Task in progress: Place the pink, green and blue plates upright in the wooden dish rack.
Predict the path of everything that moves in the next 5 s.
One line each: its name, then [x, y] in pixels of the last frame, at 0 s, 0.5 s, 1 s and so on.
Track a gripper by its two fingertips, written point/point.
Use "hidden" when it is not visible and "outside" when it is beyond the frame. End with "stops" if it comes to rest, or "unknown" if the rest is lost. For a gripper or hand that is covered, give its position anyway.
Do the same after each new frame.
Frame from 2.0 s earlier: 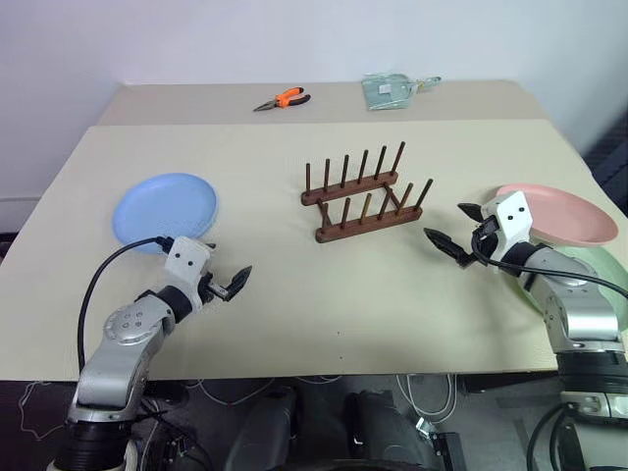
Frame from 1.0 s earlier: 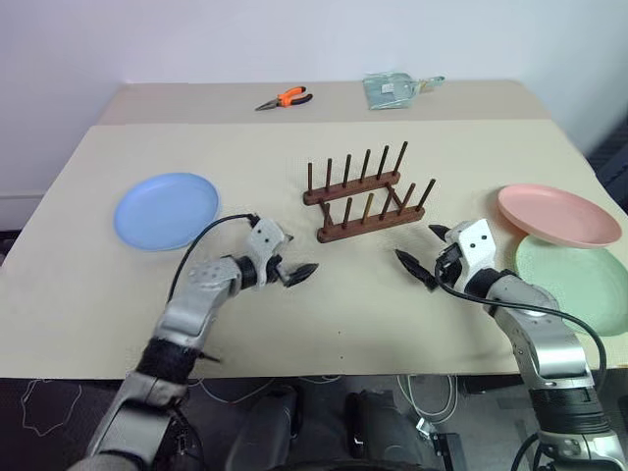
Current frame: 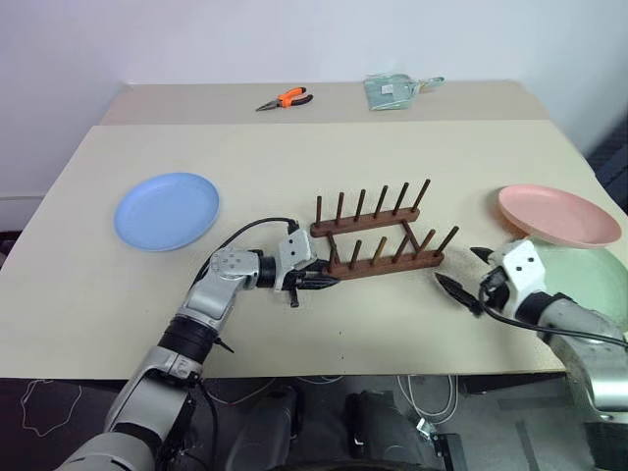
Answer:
wooden dish rack: [378, 238] [370, 239] [377, 222] [376, 200] [376, 200] [374, 199] [374, 199] [382, 201] stops
pink plate: [558, 215] [546, 209] [558, 215] [558, 215] [560, 213] [528, 162] [470, 99] [453, 122] [448, 163] [445, 172] [444, 172]
green plate: [576, 284] [566, 276] [576, 284] [576, 284] [576, 284] [575, 282] [577, 283] [586, 288] [588, 288] [588, 288] [588, 271]
left gripper: [334, 264]/[341, 281] [292, 277]/[300, 293] [313, 268]/[316, 272] [325, 234]/[328, 236] [339, 248]/[342, 251] [354, 245]/[356, 247] [350, 242]/[352, 245] [343, 237]/[345, 240] [343, 237]/[346, 241] [348, 244]/[350, 247] [353, 246]/[356, 249]
right gripper: [435, 273]/[469, 248] [435, 286]/[451, 269] [422, 265]/[428, 261] [412, 241]/[417, 241] [497, 233]/[517, 205] [500, 197]/[512, 188] [449, 136]/[468, 131] [439, 137]/[456, 133] [441, 142]/[475, 134] [476, 228]/[516, 211] [533, 255]/[543, 240]

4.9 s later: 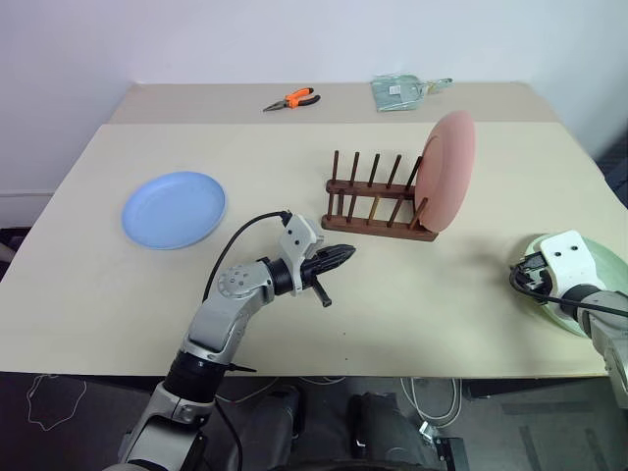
wooden dish rack: [383, 202] [383, 202] [383, 202] [378, 201] [374, 200] [374, 200] [383, 202] [383, 202] [376, 201] [374, 200] [370, 199]
pink plate: [444, 172] [444, 172] [444, 172] [439, 170] [434, 168] [434, 168] [444, 171] [446, 172] [437, 169] [436, 169] [430, 167]
green plate: [588, 288] [587, 203] [478, 34] [432, 99] [387, 164] [387, 164] [397, 166] [398, 167] [390, 164] [388, 164] [383, 162]
blue plate: [174, 210] [174, 210] [174, 210] [168, 212] [163, 214] [163, 214] [172, 209] [190, 197] [258, 151] [299, 123] [309, 100]
left gripper: [353, 246]/[356, 249] [353, 247]/[355, 250] [319, 225]/[321, 228] [314, 224]/[316, 227] [309, 224]/[311, 227] [258, 197]/[294, 215] [124, 222]/[135, 238] [140, 213]/[148, 218] [199, 153]/[205, 158] [218, 102]/[248, 94] [202, 179]/[233, 183]
right gripper: [530, 265]/[540, 249] [546, 216]/[555, 204] [498, 0]/[513, 0] [445, 56]/[457, 56] [392, 113]/[400, 113] [376, 88]/[427, 48] [292, 223]/[307, 163] [295, 233]/[310, 178] [296, 211]/[300, 179] [292, 191]/[290, 184] [297, 134]/[309, 127]

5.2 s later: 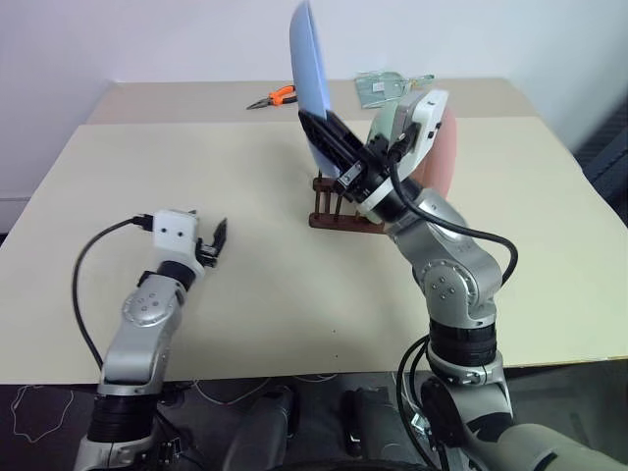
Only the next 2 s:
blue plate: [313, 90] [318, 126] [327, 143] [327, 157] [327, 159]
left gripper: [195, 210]/[227, 218] [236, 217]/[264, 228] [247, 220]/[275, 234] [252, 222]/[280, 236] [263, 225]/[289, 239]
right gripper: [298, 111]/[316, 105] [305, 119]/[321, 118] [309, 118]/[329, 115] [294, 132]/[337, 106] [306, 134]/[348, 96]

